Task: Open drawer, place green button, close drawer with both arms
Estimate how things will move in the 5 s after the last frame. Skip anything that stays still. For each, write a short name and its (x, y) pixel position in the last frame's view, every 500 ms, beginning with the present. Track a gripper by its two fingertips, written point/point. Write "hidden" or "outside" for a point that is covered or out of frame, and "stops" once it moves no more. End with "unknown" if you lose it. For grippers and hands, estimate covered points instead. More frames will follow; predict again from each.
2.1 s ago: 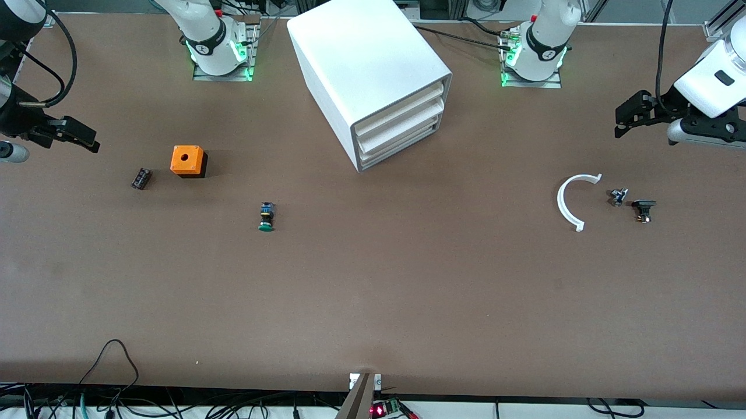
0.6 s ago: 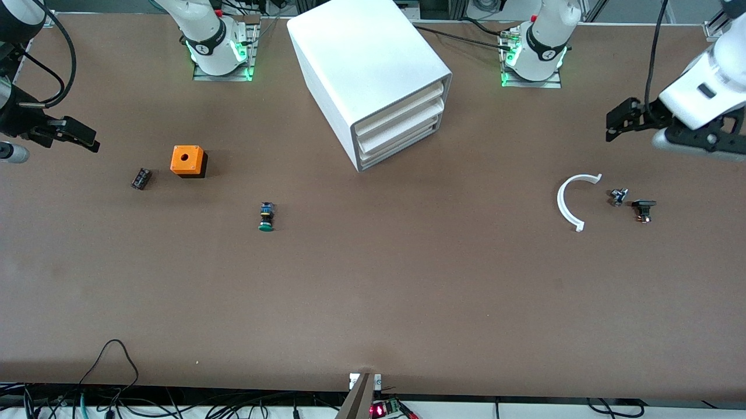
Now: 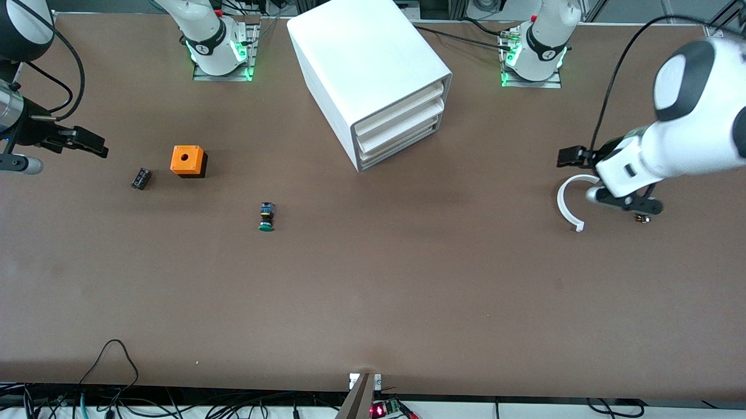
green push button: (267, 216) (267, 216) (267, 216) (267, 216) (267, 216) (267, 216) (267, 216) (267, 216) (267, 216) (267, 216) (263, 233)
white drawer: (378, 115) (378, 115) (378, 115) (378, 115) (382, 119) (389, 127) (415, 158) (418, 164) stops
robot's left gripper: (559, 163)/(597, 172) (496, 170)/(521, 175) (440, 154)/(454, 161) (403, 133)/(418, 143) (401, 130)/(410, 136) (404, 137)/(407, 139) (444, 181)/(447, 183) (476, 200)/(493, 210) (546, 193)/(573, 211) (620, 133)/(664, 150) (637, 128)/(686, 141)
robot's right gripper: (63, 149)/(104, 154) (99, 170)/(137, 171) (136, 194)/(172, 194) (197, 221)/(230, 217) (230, 224)/(262, 221) (240, 221)/(270, 218) (242, 217)/(271, 214) (248, 213)/(277, 210) (250, 208)/(278, 206) (261, 208)/(272, 207) (257, 223)/(268, 221)

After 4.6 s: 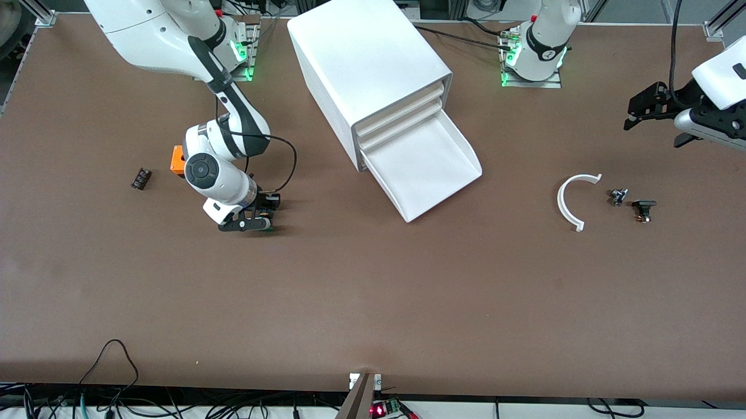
green push button: (267, 216) (262, 238) (258, 260) (319, 238) (386, 213) (402, 200) (415, 187) (422, 177) (422, 171) (422, 164) (424, 160)
robot's left gripper: (627, 127)/(673, 143) (636, 128)/(687, 140) (621, 146)/(672, 156) (621, 148)/(671, 156) (621, 150)/(671, 154) (624, 152)/(674, 153) (624, 153)/(674, 154) (626, 158)/(674, 158) (635, 158)/(683, 157) (635, 158)/(683, 157) (626, 160)/(671, 160)
robot's right gripper: (261, 209)/(272, 208) (253, 230)/(264, 228) (245, 253)/(258, 247) (309, 236)/(318, 225) (369, 222)/(374, 210) (399, 210)/(400, 199) (405, 201)/(403, 190) (404, 191)/(401, 180) (411, 184)/(408, 174) (409, 176)/(405, 166) (411, 172)/(407, 162)

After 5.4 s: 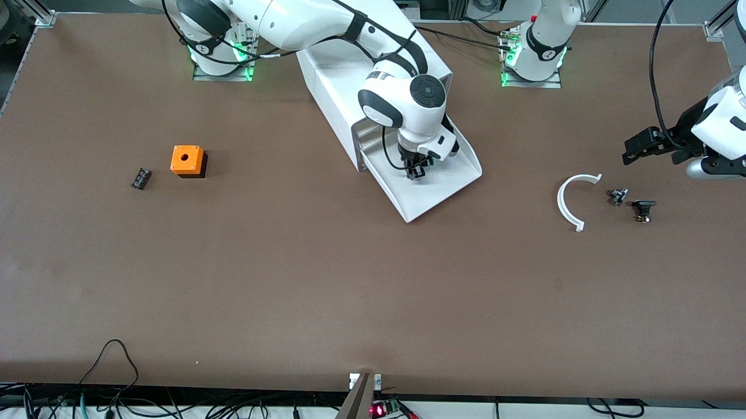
green push button: (421, 163) (418, 162) (418, 162) (418, 162) (417, 160) (410, 151) (400, 136) hidden hidden hidden hidden
white drawer: (418, 164) (418, 164) (418, 164) (418, 164) (417, 163) (408, 153) (395, 134) (384, 121) (378, 115) stops
robot's left gripper: (626, 160)/(671, 160) (599, 180)/(640, 181) (499, 218)/(531, 215) (476, 222)/(504, 216) (456, 211)/(482, 204) (432, 192)/(458, 183) (421, 169)/(448, 161) (407, 155)/(433, 147) (403, 149)/(430, 142) (415, 162)/(442, 153) (484, 202)/(510, 188)
robot's right gripper: (410, 176)/(404, 160) (411, 190)/(410, 160) (365, 232)/(374, 199) (298, 258)/(329, 229) (208, 243)/(252, 231) (156, 215)/(200, 220) (101, 193)/(145, 204) (37, 169)/(82, 181) (40, 160)/(85, 165) (48, 141)/(93, 146) (58, 130)/(101, 135)

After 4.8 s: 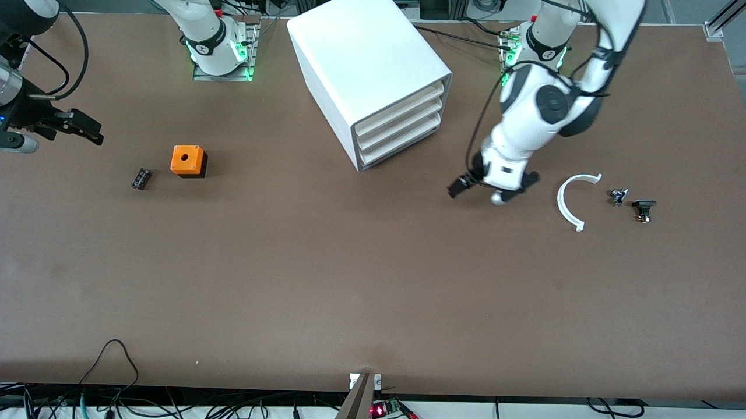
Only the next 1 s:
robot's left gripper: (450, 195)/(474, 180) (535, 188)/(566, 178) (608, 139)/(654, 132)

